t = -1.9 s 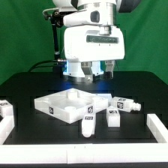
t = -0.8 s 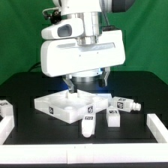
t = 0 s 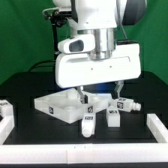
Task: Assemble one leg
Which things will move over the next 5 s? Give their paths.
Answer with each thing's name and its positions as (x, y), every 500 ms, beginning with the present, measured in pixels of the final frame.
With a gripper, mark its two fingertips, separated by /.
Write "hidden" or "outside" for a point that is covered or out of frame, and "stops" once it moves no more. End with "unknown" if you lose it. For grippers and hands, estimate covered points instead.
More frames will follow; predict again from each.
white table leg: (89, 124) (89, 124) (89, 124) (89, 124) (88, 124) (76, 124) (51, 127) (45, 129) stops
gripper: (87, 103)/(113, 99) (87, 106)/(112, 102) (77, 120)/(102, 116) (75, 129)/(100, 124) (83, 128)/(94, 126) (69, 128)/(81, 125) (42, 133)/(54, 129) (39, 134)/(50, 131) (42, 124)/(69, 120) (90, 110)/(117, 108) (99, 113)/(126, 111)

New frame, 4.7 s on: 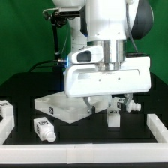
white table leg: (113, 116) (113, 116) (113, 116) (113, 116) (113, 116) (108, 111) (99, 102) (90, 97) (64, 92) (52, 89) (32, 104)
gripper: (95, 114)/(122, 111) (106, 114)/(132, 112) (109, 116)/(134, 114) (101, 114)/(126, 112) (101, 121)/(126, 119) (108, 121)/(119, 120) (92, 103)/(104, 101) (91, 103)/(102, 102) (52, 93)/(63, 92) (46, 94)/(57, 93) (28, 108)/(39, 106)

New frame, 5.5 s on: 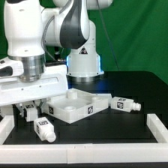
white square tabletop: (71, 105) (71, 105) (71, 105) (71, 105) (71, 105) (71, 105) (72, 105) (74, 104) (70, 99) (87, 92) (107, 104)
gripper: (26, 115)/(36, 113) (26, 117)/(36, 115) (21, 117)/(43, 112) (32, 104)/(54, 100) (39, 107)/(60, 102) (45, 111)/(64, 106) (50, 116)/(68, 109) (55, 114)/(61, 111) (49, 107)/(51, 106) (58, 93)/(60, 93) (79, 115)/(81, 115)

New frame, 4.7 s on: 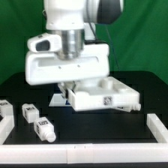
white square tabletop: (98, 93) (113, 112) (114, 117) (121, 126) (124, 130) stops
gripper: (69, 100)/(71, 99) (78, 115)/(80, 115) (77, 121)/(79, 121) (86, 133)/(88, 133) (85, 133)/(88, 133) (75, 133)/(99, 134) (66, 110)/(95, 108) (65, 112)/(94, 110) (42, 108)/(71, 105) (40, 110)/(68, 107) (20, 108)/(46, 104)

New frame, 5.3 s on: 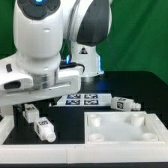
white table leg: (31, 113) (31, 113) (31, 113) (31, 113) (33, 113) (37, 111) (47, 106) (61, 98) (83, 88) (93, 89) (104, 93)
gripper: (24, 109)/(50, 104) (22, 114)/(47, 108) (20, 116)/(44, 110) (21, 116)/(45, 111) (25, 116)/(44, 113) (28, 115)/(39, 113) (53, 100)/(64, 98) (57, 97)/(69, 96) (88, 77)/(101, 76) (80, 80)/(93, 80) (104, 75)/(118, 75)

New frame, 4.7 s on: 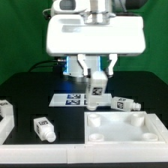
white table leg: (96, 90) (109, 94) (121, 98) (135, 100) (144, 107) (150, 114) (152, 119) (152, 121) (151, 121) stops
gripper: (94, 76)/(108, 76) (99, 76)/(113, 77) (110, 84)/(124, 83) (131, 84)/(145, 83) (138, 93)/(152, 91) (144, 101)/(158, 99) (146, 105)/(159, 104) (145, 107)/(159, 105) (140, 109)/(163, 105) (139, 106)/outside (133, 109)/(165, 103)

